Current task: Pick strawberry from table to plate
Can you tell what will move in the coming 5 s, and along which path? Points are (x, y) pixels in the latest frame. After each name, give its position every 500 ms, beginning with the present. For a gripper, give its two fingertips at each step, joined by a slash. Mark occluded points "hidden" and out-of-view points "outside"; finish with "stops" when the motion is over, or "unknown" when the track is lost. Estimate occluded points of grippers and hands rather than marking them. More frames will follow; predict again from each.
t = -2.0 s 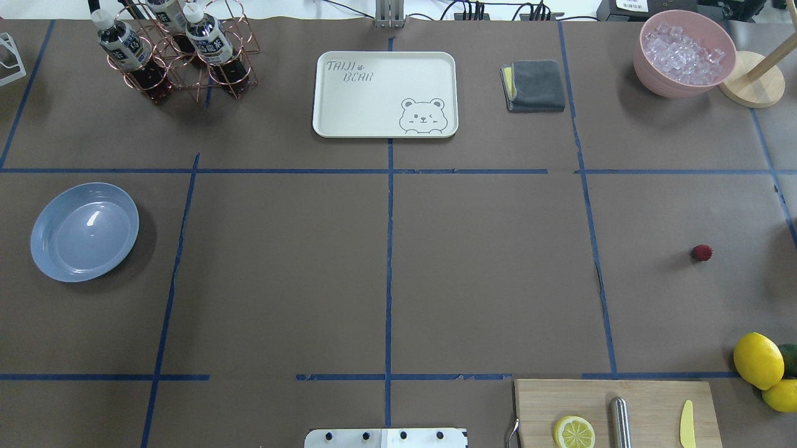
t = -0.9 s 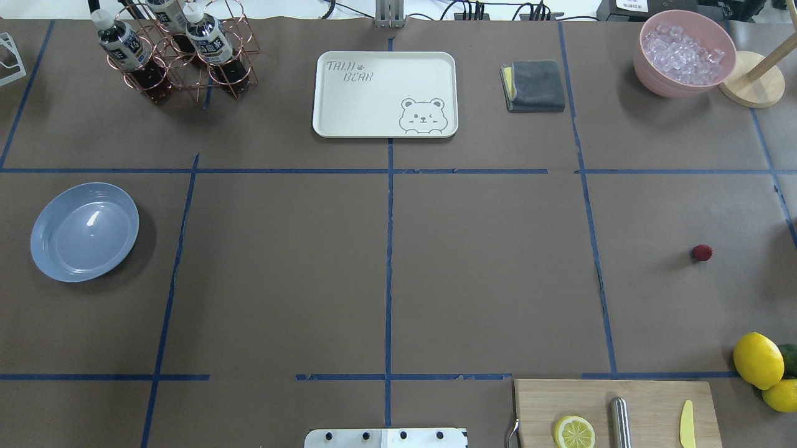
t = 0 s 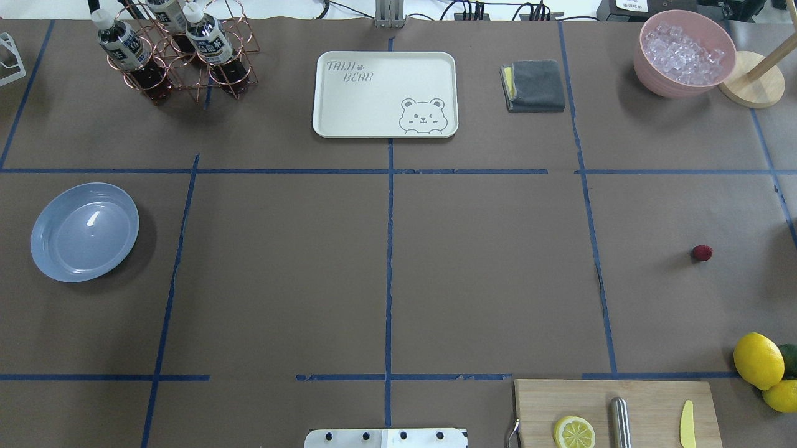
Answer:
blue plate: (85, 231) (85, 231) (85, 231) (85, 232) (93, 236) (107, 241) (203, 248) (300, 256) (382, 264) (390, 266) (392, 262)
robot's left gripper: outside outside/(3, 225) (6, 219)/(43, 226) (28, 224)/(61, 229) (44, 232)/(65, 235) (65, 235)/(70, 236) (120, 218)/(122, 217) (268, 242)/(270, 241) (338, 275)/(340, 274) (343, 274)/(346, 273) (346, 272)/(348, 272)

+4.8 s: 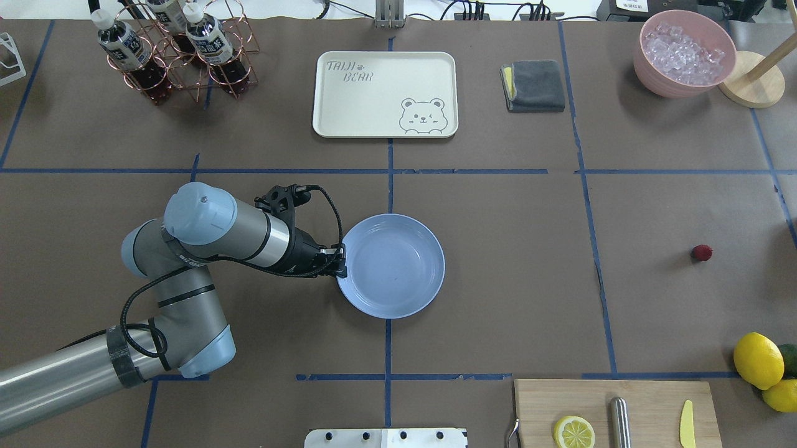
red strawberry: (701, 253) (701, 253) (701, 253) (701, 253) (701, 253) (701, 253) (701, 253) (701, 253) (701, 253) (651, 253) (566, 255)
robot's left gripper: (344, 273)/(346, 273) (348, 269)/(350, 269) (347, 262)/(350, 261) (345, 261)/(348, 260) (336, 254)/(358, 248) (316, 248)/(349, 237) (291, 252)/(329, 234) (291, 251)/(328, 233) (291, 251)/(328, 232) stops
robot's right gripper: outside outside outside outside outside (769, 251)/outside (712, 249)/(758, 247) (682, 250)/(725, 248) (680, 252)/(716, 250) (685, 253)/(700, 252) (622, 241)/(637, 244)

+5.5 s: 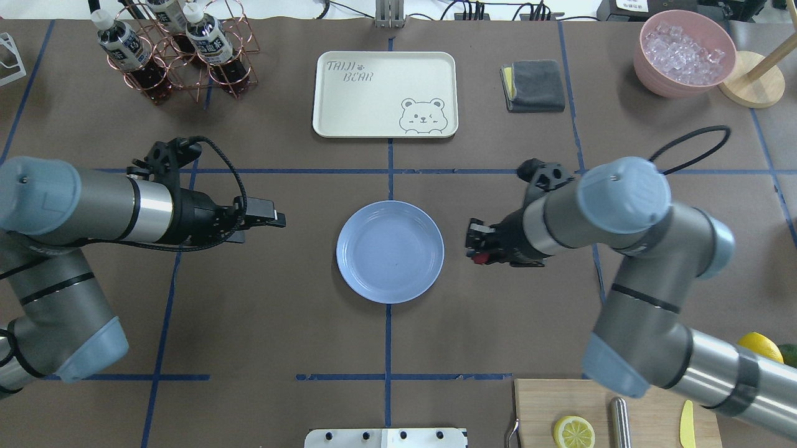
red strawberry: (479, 256) (400, 246) (386, 246) hidden hidden hidden hidden (391, 253) stops
robot's left gripper: (251, 237)/(288, 222) (191, 227)/(228, 216) (184, 226)/(221, 216) (184, 226)/(222, 216) (185, 226)/(222, 216) (185, 227)/(222, 216) (185, 227)/(222, 217) (143, 226)/(182, 223) outside/(39, 205) outside outside
robot's right gripper: (473, 251)/(488, 258) (387, 243)/(403, 250) (376, 241)/(391, 248) (378, 249)/(392, 255) (381, 250)/(396, 257) (384, 251)/(399, 257) (377, 243)/(416, 260) (464, 236)/(512, 251) (639, 210)/(691, 212) outside outside

